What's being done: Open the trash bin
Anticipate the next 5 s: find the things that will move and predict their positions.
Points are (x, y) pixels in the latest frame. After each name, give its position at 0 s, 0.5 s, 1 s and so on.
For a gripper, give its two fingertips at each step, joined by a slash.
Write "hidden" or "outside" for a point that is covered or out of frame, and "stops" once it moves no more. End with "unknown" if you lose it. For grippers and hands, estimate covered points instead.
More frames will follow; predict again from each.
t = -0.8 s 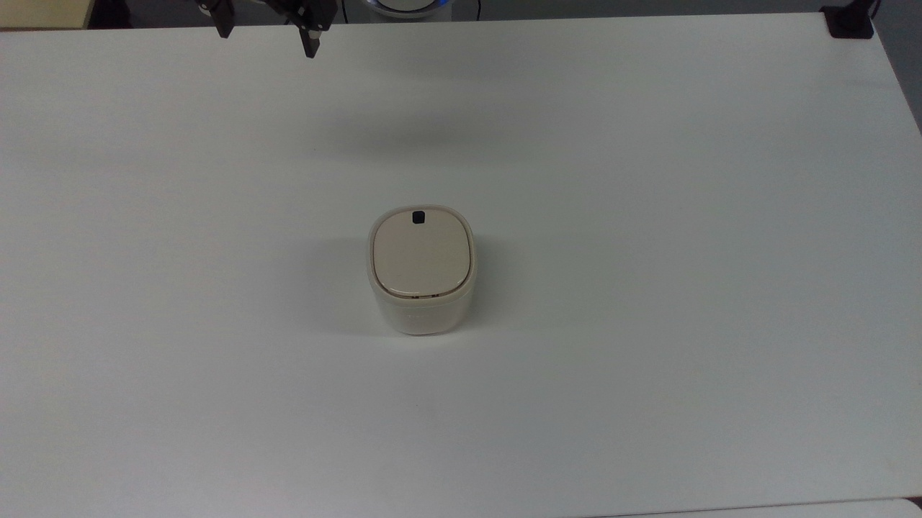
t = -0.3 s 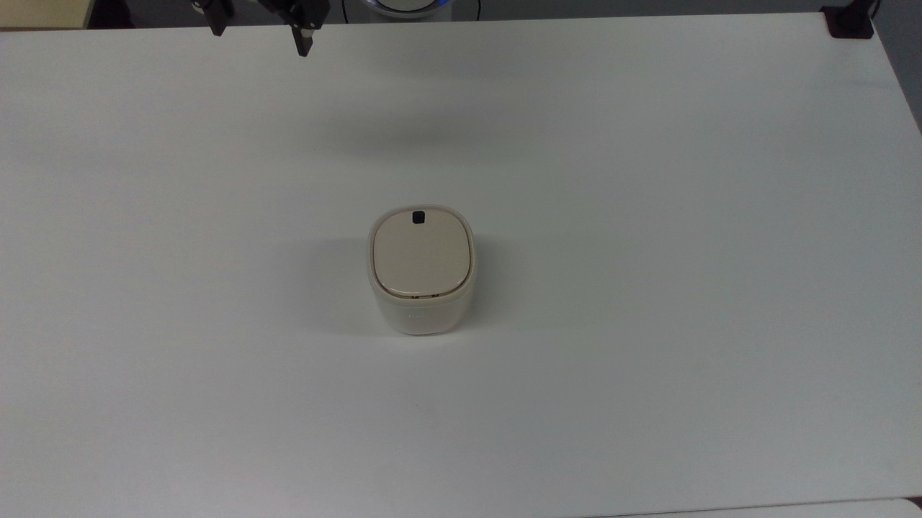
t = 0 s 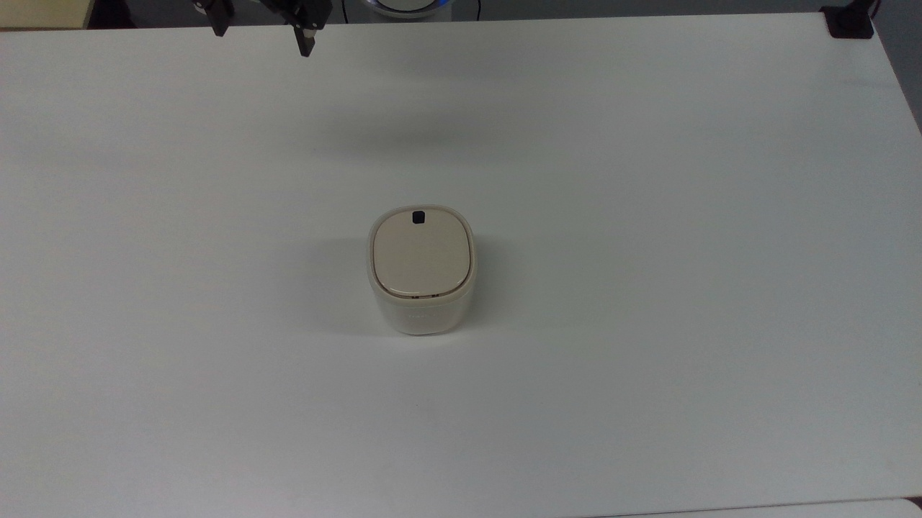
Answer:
gripper: (228, 36)/(306, 55) (244, 40)/(323, 56) (261, 49)/(339, 63) (274, 61)/(346, 73) (320, 105)/(337, 107) (347, 152)/(351, 152) (385, 196)/(387, 196) (407, 224)/(410, 224) (418, 236)/(420, 236) (412, 230)/(416, 230) (339, 99)/(375, 102)

